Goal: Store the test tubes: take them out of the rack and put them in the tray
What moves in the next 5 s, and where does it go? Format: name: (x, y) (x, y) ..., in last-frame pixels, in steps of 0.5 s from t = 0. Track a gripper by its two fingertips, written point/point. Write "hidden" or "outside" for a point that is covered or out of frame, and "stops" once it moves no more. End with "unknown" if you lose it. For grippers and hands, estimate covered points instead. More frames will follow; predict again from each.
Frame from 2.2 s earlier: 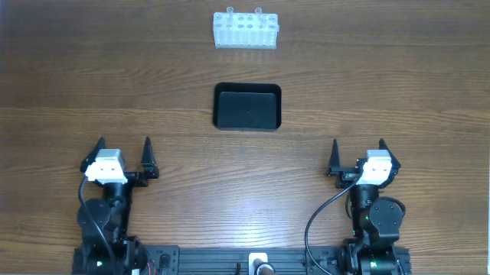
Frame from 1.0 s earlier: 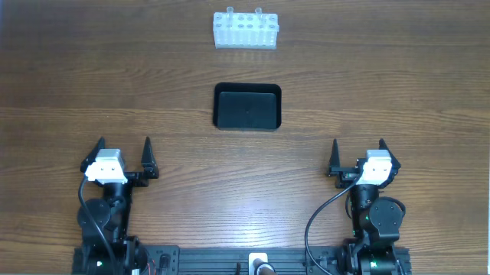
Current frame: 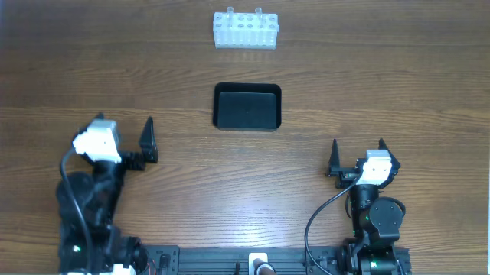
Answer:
robot's left gripper: (104, 112)/(150, 116) (123, 36)/(173, 47) (180, 0)/(223, 7) (203, 6)/(240, 8) (212, 11)/(245, 13) (221, 14)/(250, 16) (219, 14)/(247, 16) (221, 13)/(246, 16) (227, 17)/(242, 18) stops

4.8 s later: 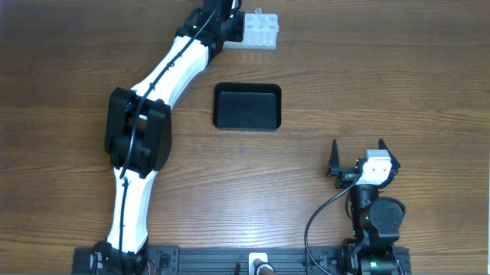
clear test tube: hidden hidden hidden hidden hidden (222, 66) (224, 97) (228, 108) (230, 111) (234, 112) (241, 112)
robot's left gripper: (226, 16)/(242, 18) (233, 18)/(243, 19) (236, 16)/(240, 17) (235, 15)/(238, 15) outside (219, 58)/(224, 58) (226, 80)/(230, 80) (230, 89)/(234, 89) (231, 95)/(235, 95) (229, 94)/(240, 94) (231, 49)/(253, 49)

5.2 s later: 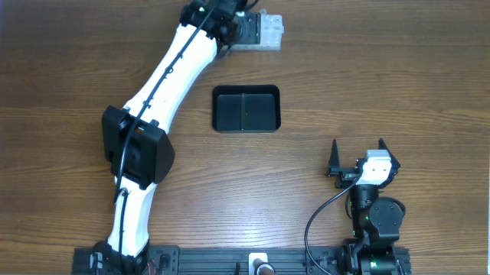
clear test tube: (243, 112) (235, 112) (226, 112) (220, 112) stops
robot's left gripper: (231, 24)/(257, 23) (219, 4)/(245, 5) (226, 1)/(251, 3) (233, 6)/(243, 6) (237, 6)/(240, 6) (235, 7)/(238, 7) outside (222, 25)/(226, 25) (228, 77)/(232, 77) (231, 91)/(235, 91) (235, 88)/(238, 88)

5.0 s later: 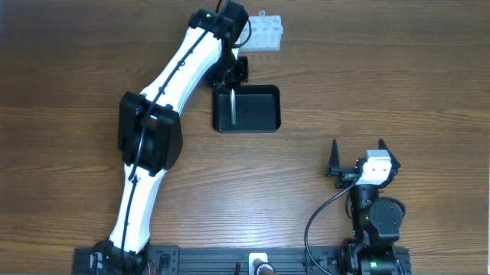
clear test tube: (233, 105) (232, 108) (234, 111) (241, 112) (252, 113) (258, 117) stops
robot's left gripper: (235, 88)/(239, 88) (235, 90)/(238, 89) (234, 96)/(238, 96) (231, 97)/(240, 97) (220, 66)/(248, 64) (167, 38)/(216, 33) (103, 100)/(148, 84) (72, 108)/(114, 97) (63, 122)/(104, 116) (83, 132)/(120, 126) (101, 141)/(139, 135)

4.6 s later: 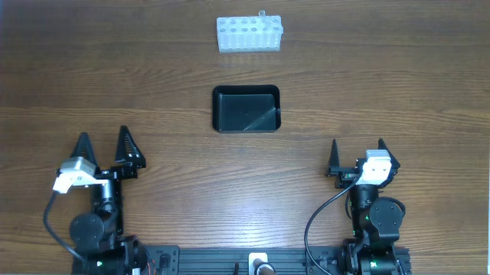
robot's left gripper: (88, 134)/(126, 127) (100, 141)/(140, 136) stops
robot's right gripper: (336, 140)/(378, 139) (336, 140)/(378, 139) (336, 140)/(378, 139) (336, 140)/(378, 139) (336, 140)/(378, 139) (360, 147)/(409, 150) (366, 103)/(422, 102) (298, 31)/(347, 20) outside (256, 10)/(290, 11) (257, 19)/(287, 19)

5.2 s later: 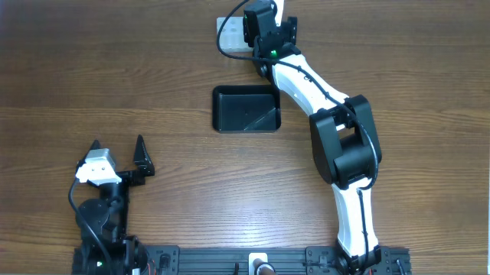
clear test tube: hidden hidden hidden hidden hidden hidden hidden (256, 65) (257, 95) (257, 112) (266, 112)
robot's right gripper: (257, 19)/(287, 19) (253, 21)/(282, 19) (249, 24)/(279, 20) (258, 23)/(270, 21) (262, 22)/(265, 22) (262, 22)/(265, 21) outside (260, 35)/(263, 35) (257, 87)/(260, 87) (256, 95)/(259, 95) (267, 95)/(269, 95)

